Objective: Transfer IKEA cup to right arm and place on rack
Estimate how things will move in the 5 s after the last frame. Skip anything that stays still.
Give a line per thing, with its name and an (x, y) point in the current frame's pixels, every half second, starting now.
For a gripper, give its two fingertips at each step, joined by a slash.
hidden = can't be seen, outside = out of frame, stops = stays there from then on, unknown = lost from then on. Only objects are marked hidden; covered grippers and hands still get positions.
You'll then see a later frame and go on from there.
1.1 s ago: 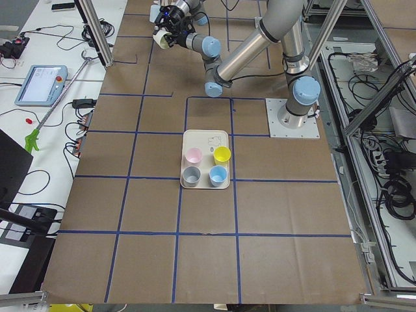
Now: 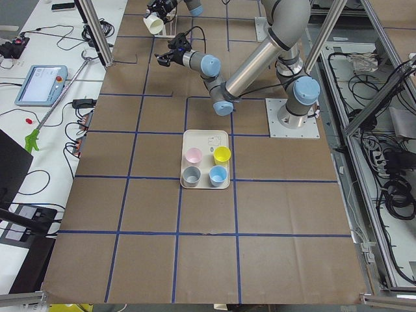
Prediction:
cream plastic cup: (153, 24) (147, 9) hidden hidden hidden hidden hidden hidden hidden hidden hidden
robot's left gripper: (156, 56)/(168, 44) (150, 74)/(157, 59) (151, 76)/(155, 61) (175, 74)/(175, 59) (196, 65)/(195, 51) (190, 58)/(189, 45) (184, 57)/(183, 43) stops
robot's right gripper: (145, 19)/(151, 28) (140, 1)/(143, 8) outside outside outside outside outside outside outside stops

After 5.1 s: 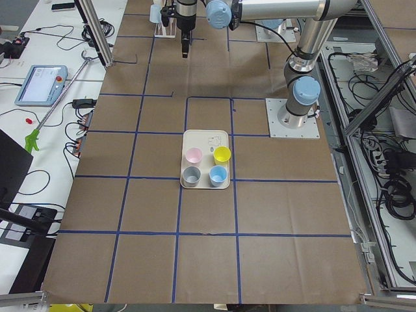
robot's right gripper: outside outside outside outside outside (196, 7)/outside outside outside stops

